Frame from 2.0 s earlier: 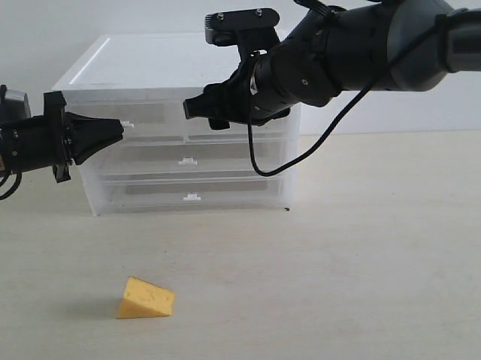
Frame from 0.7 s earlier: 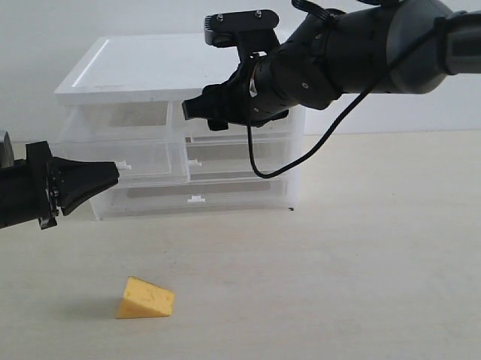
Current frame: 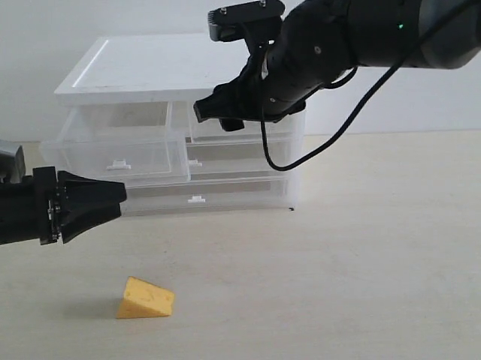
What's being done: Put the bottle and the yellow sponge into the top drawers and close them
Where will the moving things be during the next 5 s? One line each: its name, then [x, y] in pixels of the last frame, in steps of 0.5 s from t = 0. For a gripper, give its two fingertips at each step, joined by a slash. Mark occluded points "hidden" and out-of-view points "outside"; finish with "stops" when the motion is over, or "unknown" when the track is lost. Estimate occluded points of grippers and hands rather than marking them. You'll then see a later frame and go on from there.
yellow wedge sponge: [145, 299] [145, 299] [145, 299] [145, 299] [142, 301] [136, 304] [131, 306] [129, 307] stops
robot's left gripper: [123, 208]/[128, 191] [98, 238]/[105, 223] [93, 238]/[101, 226] [91, 236]/[100, 225] [91, 236]/[100, 225] [91, 236]/[100, 225] [88, 231]/[97, 219] stops
robot's right gripper: [223, 121]/[261, 110] [222, 152]/[262, 141] [159, 272]/[195, 233] [148, 311]/[175, 268] [121, 331]/[143, 284] [119, 338]/[139, 291] [116, 334]/[135, 287] [102, 310]/[116, 263] [117, 317]/[123, 285] [114, 325]/[124, 276] [111, 317]/[121, 275]

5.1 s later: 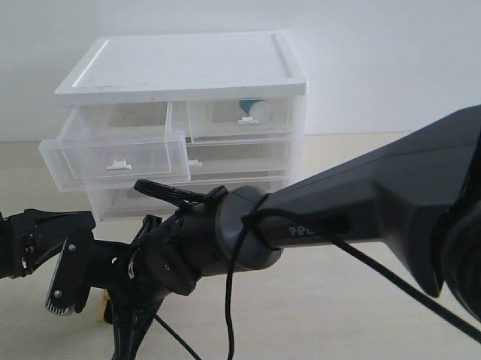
yellow wedge sponge: [126, 306] [119, 312] [119, 309] [118, 251] [86, 167] [106, 92] [126, 125] [123, 145] [120, 148] stops
robot's left gripper: [88, 230]/[96, 219] [88, 230]/[96, 219] [88, 230]/[96, 219] [69, 235]/[80, 222] [69, 235]/[80, 222] [70, 232]/[80, 219] [70, 231]/[80, 218] [72, 231]/[81, 218] [103, 241]/[112, 230] [110, 193]/[116, 181] [108, 172]/[112, 152]
robot's right gripper: [114, 315]/[122, 282] [111, 322]/[119, 291] [112, 325]/[121, 295] [109, 262]/[125, 233] [83, 187]/[102, 160] [90, 80]/[114, 59] [103, 109]/[125, 91] [101, 96]/[137, 75] [208, 99]/[242, 86] [235, 144]/[269, 127] [233, 141]/[267, 125]

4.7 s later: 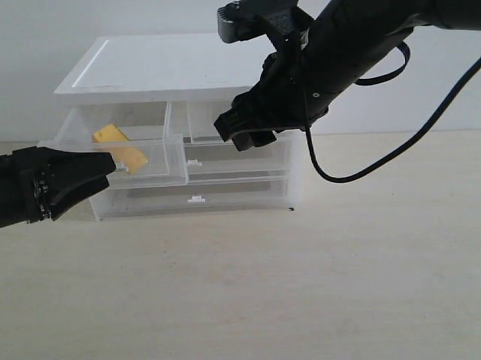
yellow wedge sponge: [120, 148] [120, 148] [120, 148] [123, 133] [125, 122] [127, 120] stops
small clear plastic drawer: [117, 151] [117, 151] [117, 151] [124, 137] [129, 127] [130, 123] [132, 119] stops
robot's left gripper: [109, 179]/[115, 162] [108, 173]/[112, 152] [105, 186]/[113, 165] [111, 163]/[118, 141] [113, 136]/[119, 115] [119, 122]/[122, 109] [102, 146]/[102, 145] [80, 199]/[80, 199] [87, 320]/[87, 322] [87, 323]/[88, 326] [14, 235]/[15, 238]
robot's right gripper: [234, 142]/[268, 125] [231, 138]/[265, 121] [229, 133]/[263, 117] [228, 134]/[262, 118] [226, 133]/[261, 117] [227, 134]/[260, 118] [269, 121]/[269, 121] [367, 149]/[367, 149] [448, 189]/[449, 189] stops

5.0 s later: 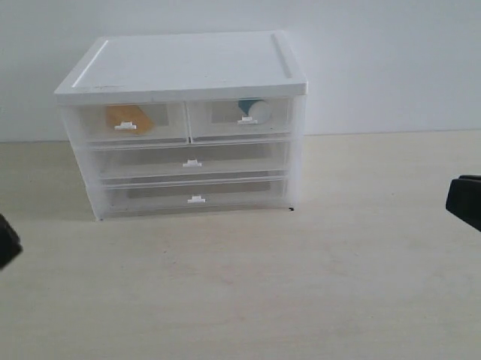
robot's left gripper: [14, 235]/[15, 238] outside outside outside outside outside outside outside stops
robot's right gripper: [452, 188]/[452, 188] [452, 188]/[452, 188] [452, 188]/[452, 188] [452, 188]/[452, 188] [452, 188]/[452, 188] [452, 188]/[452, 188] [452, 188]/[452, 188] [452, 188]/[452, 188] [452, 188]/[452, 188] outside outside

